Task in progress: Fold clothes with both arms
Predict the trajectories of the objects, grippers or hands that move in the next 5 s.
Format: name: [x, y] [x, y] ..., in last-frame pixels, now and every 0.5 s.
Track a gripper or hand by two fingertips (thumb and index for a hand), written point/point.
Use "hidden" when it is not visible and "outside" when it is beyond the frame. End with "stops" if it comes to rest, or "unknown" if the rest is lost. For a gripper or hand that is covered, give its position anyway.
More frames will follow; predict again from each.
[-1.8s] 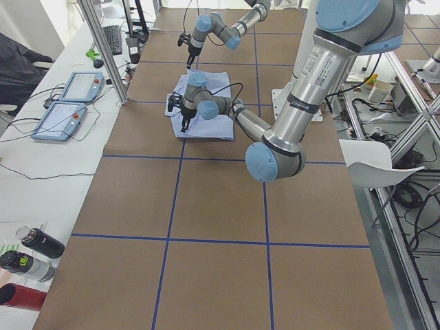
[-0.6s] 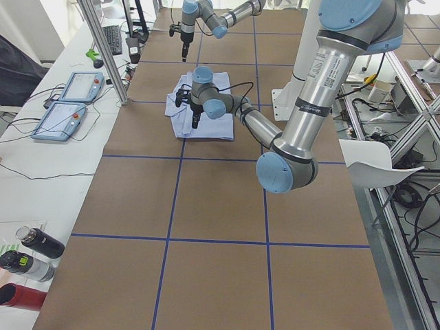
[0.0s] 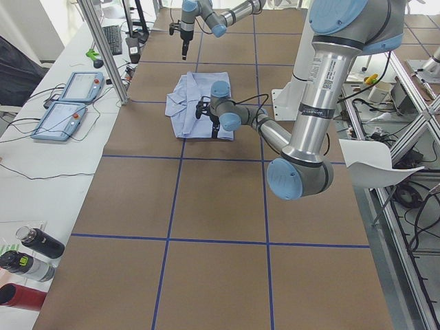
light blue shirt: [201, 106] [201, 106] [201, 106] [201, 107] [201, 108] [198, 113] [192, 118] [184, 120] [177, 122] stops
robot's left gripper: [215, 138]/[218, 124] [223, 141]/[226, 128] [227, 140]/[229, 130] [229, 137]/[230, 132] [230, 136]/[230, 136] [207, 150]/[207, 150] [162, 154]/[162, 154] [136, 141]/[136, 141] [139, 134]/[142, 129] [149, 137]/[155, 124] [150, 138]/[157, 125]
robot's right gripper: [184, 60]/[186, 52] [185, 60]/[186, 52] [185, 60]/[186, 52] [185, 60]/[186, 52] [185, 60]/[186, 52] [185, 60]/[187, 52] [185, 60]/[187, 52] [185, 60]/[186, 53] [189, 73]/[193, 65] [201, 86]/[209, 79] [212, 94]/[220, 89]

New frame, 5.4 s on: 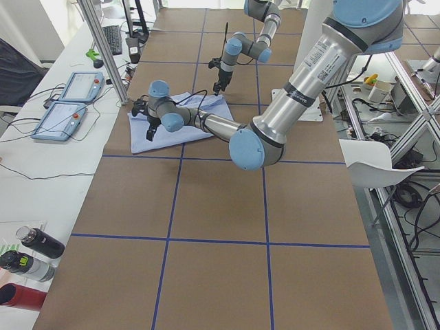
light blue shirt: [177, 122] [177, 122] [177, 122] [177, 122] [177, 122] [185, 119] [202, 112] [206, 110] stops
robot's right gripper: [216, 95]/[223, 91] [219, 97]/[224, 93] [219, 97]/[224, 94] [219, 97]/[222, 94] [220, 96]/[220, 96] [221, 90]/[221, 89] [240, 83]/[240, 83] [247, 82]/[247, 82] [229, 79]/[232, 74] [205, 87]/[209, 76] [202, 101]/[204, 89]

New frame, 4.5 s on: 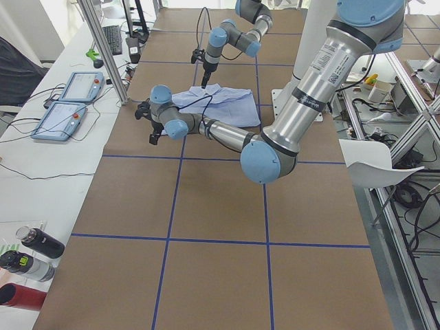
robot's left gripper: [156, 143]/[164, 130] [151, 149]/[161, 135] [151, 149]/[161, 135] [151, 150]/[162, 136] [152, 149]/[162, 135] [152, 149]/[162, 135] [153, 147]/[163, 133] [185, 135]/[190, 119] [223, 122]/[223, 106] [248, 124]/[244, 110] [256, 126]/[253, 115]
robot's right gripper: [204, 88]/[208, 77] [202, 102]/[204, 89] [210, 106]/[209, 92] [212, 105]/[210, 91] [208, 96]/[205, 82] [204, 71]/[200, 58] [202, 66]/[199, 54] [208, 63]/[210, 54] [220, 65]/[224, 59] [223, 68]/[227, 62] [223, 68]/[228, 62]

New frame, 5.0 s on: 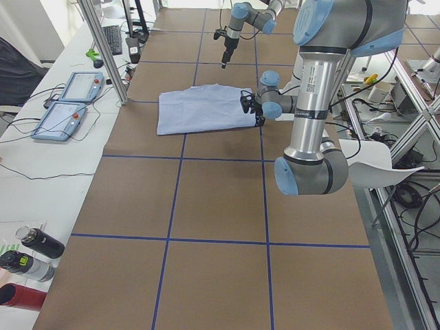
robot's left gripper: [256, 126]/[252, 114] [260, 126]/[257, 119] stops
robot's right gripper: [223, 68]/[228, 62] [223, 68]/[228, 62] [223, 68]/[228, 62] [223, 68]/[228, 62] [224, 68]/[228, 62] [229, 74]/[235, 68] [240, 82]/[248, 78] [243, 89]/[252, 86] [244, 92]/[253, 89] stops

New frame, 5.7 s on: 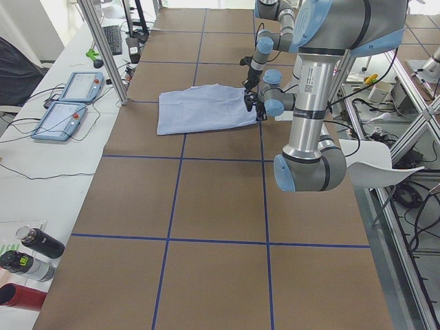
light blue shirt: [208, 109] [215, 106] [222, 103] [225, 103] [219, 106] [214, 107] [212, 107] [209, 106] stops
robot's left gripper: [258, 120]/[258, 120] [258, 113]/[258, 113] [265, 95]/[265, 95] [266, 87]/[266, 87] [230, 96]/[230, 96] [206, 106]/[206, 106] [193, 112]/[193, 111] [186, 118]/[186, 118] [179, 119]/[181, 112] [171, 127]/[179, 114] [156, 163]/[170, 150]
robot's right gripper: [247, 93]/[247, 93] [245, 88]/[245, 88] [253, 74]/[253, 74] [257, 62]/[257, 62] [231, 70]/[231, 70] [206, 81]/[206, 81] [196, 87]/[197, 87] [195, 87]/[195, 87] [186, 81]/[192, 75] [181, 58]/[186, 51] [193, 26]/[193, 19]

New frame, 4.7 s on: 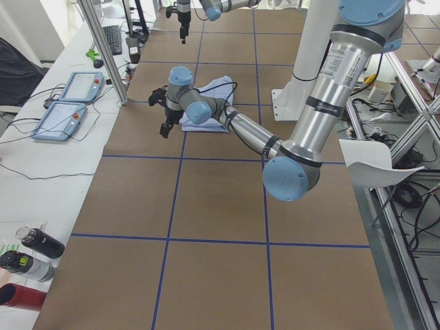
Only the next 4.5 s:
green-handled stick: [95, 43] [95, 43] [95, 43] [95, 43] [95, 43] [93, 43] [84, 40] [77, 37] [72, 34] [55, 25]
human hand on the right: outside outside [34, 42]/[42, 46] [52, 54]/[60, 56] [74, 61]/[82, 63] [88, 52]/[94, 54] [73, 51]/[78, 54] [63, 48]/[68, 51] [59, 43]/[64, 45] [52, 45]/[57, 47]
human hand on the left: outside outside [25, 37]/[27, 30] [35, 53]/[38, 50] [45, 67]/[49, 69] outside outside outside outside [45, 50]/[48, 54]
robot's left gripper: [166, 136]/[176, 123] [156, 183]/[172, 169] [178, 227]/[190, 207] [194, 240]/[202, 216] [196, 239]/[204, 215] [206, 242]/[212, 218] [211, 238]/[217, 214] stops
robot's right gripper: [184, 46]/[187, 38] [201, 18]/[200, 11] [223, 10]/[221, 3] [228, 10]/[227, 4] stops

